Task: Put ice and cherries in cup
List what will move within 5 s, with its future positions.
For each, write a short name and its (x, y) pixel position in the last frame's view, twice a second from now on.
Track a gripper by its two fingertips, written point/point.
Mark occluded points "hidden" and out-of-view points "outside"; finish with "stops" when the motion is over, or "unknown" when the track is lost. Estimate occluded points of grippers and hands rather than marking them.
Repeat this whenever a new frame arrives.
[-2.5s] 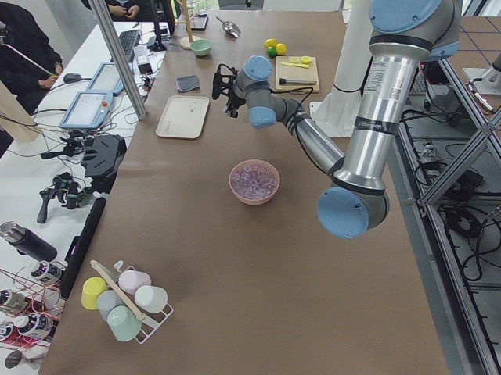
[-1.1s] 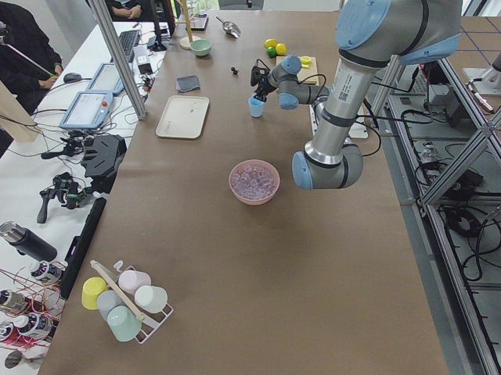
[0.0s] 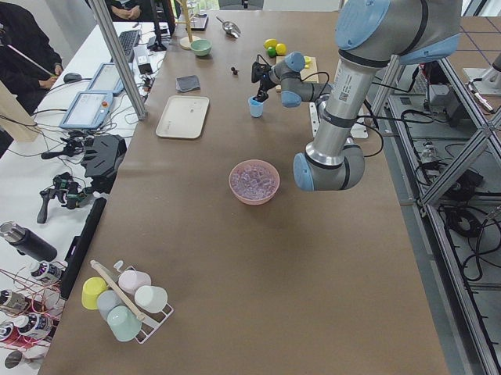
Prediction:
robot's left gripper: (255, 100)/(256, 84) (243, 101)/(244, 84) (218, 109)/(221, 92) (203, 121)/(207, 104) (199, 125)/(204, 107) (198, 125)/(203, 107) stops
robot's right gripper: (247, 9)/(245, 6) (242, 19)/(239, 15) (240, 29)/(237, 24) (234, 44)/(232, 39) (234, 59)/(231, 53) (233, 69)/(233, 62) (232, 72)/(233, 64) (232, 72)/(233, 66) (232, 71)/(232, 67) stops

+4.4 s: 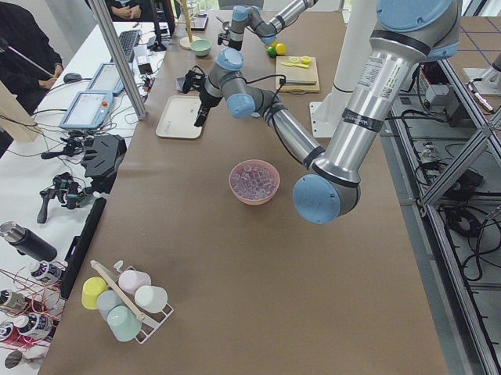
robot's left gripper: (196, 126)/(202, 109) (195, 124)/(201, 108) (194, 123)/(200, 106) (194, 123)/(199, 106) (194, 125)/(199, 108) (192, 129)/(197, 112) (190, 131)/(196, 114) (189, 133)/(195, 115) (189, 133)/(195, 116) (188, 133)/(194, 116) (184, 135)/(190, 117)
robot's right gripper: (232, 71)/(232, 68) (231, 71)/(232, 69) (228, 67)/(229, 66) (223, 56)/(224, 55) (230, 62)/(230, 62) (246, 84)/(246, 83) (252, 93)/(252, 92) (252, 92)/(252, 92) (253, 94)/(253, 93) (256, 94)/(255, 90) (247, 82)/(248, 79)

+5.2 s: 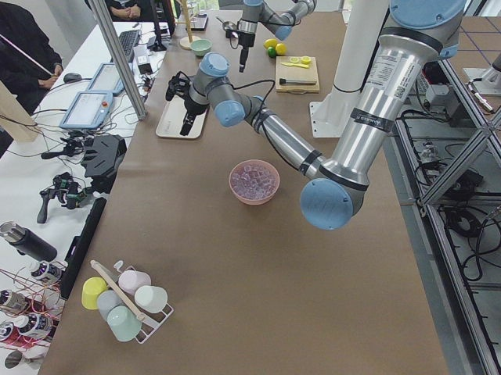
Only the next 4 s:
robot's left gripper: (182, 135)/(188, 117) (171, 136)/(177, 119) (160, 139)/(167, 121) (163, 160)/(172, 140) (195, 214)/(204, 192) (216, 252)/(224, 226) (221, 272)/(228, 243) (225, 277)/(231, 248) (221, 263)/(225, 234)
robot's right gripper: (240, 71)/(241, 68) (231, 57)/(234, 52) (231, 41)/(233, 36) (235, 31)/(236, 25) (245, 22)/(246, 15) (250, 8)/(250, 2) (254, 3)/outside (257, 4)/outside (259, 4)/outside

